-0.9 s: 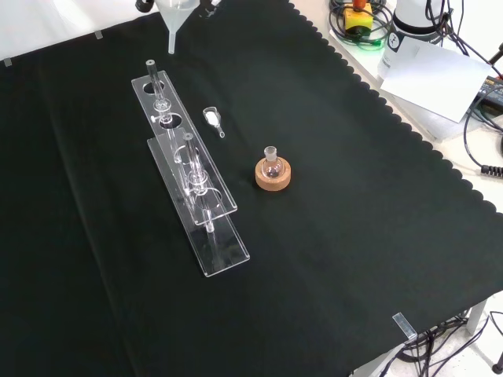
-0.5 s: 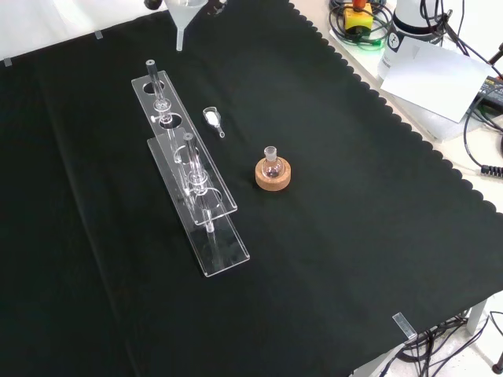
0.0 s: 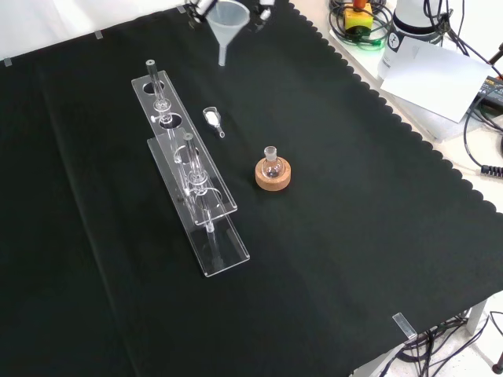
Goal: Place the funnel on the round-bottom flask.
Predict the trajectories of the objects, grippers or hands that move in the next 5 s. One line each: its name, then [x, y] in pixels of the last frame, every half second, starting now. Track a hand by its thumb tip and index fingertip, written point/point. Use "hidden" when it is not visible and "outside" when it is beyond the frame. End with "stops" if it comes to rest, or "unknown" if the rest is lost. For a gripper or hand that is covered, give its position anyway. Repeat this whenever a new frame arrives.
translucent plastic funnel: [226, 26] [255, 56] [261, 76] [266, 95] [270, 105] [274, 115] [274, 114] [274, 115] [273, 117] [273, 120] [273, 125]
white five-fingered robot hand: [255, 27]/[196, 23] [284, 54]/[227, 58] [288, 74]/[233, 81] [292, 92]/[239, 102] [295, 102]/[243, 113] [299, 112]/[247, 123] [299, 112]/[247, 123] [298, 113]/[246, 125] [298, 115]/[246, 127] [298, 117]/[246, 130] [298, 123]/[247, 136]

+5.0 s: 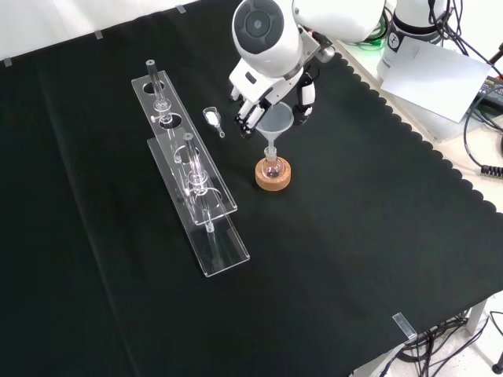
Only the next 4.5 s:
translucent plastic funnel: [273, 125] [271, 126] [271, 129] [272, 134] [271, 134] [271, 133] [270, 135] [269, 137] stops
white five-fingered robot hand: [298, 123]/[247, 136] [296, 123]/[245, 136] [296, 126]/[244, 140] [297, 130]/[245, 144] [296, 130]/[245, 145] [294, 128]/[244, 145] [295, 128]/[243, 145] [297, 128]/[242, 145] [305, 123]/[240, 142] [303, 109]/[237, 123]

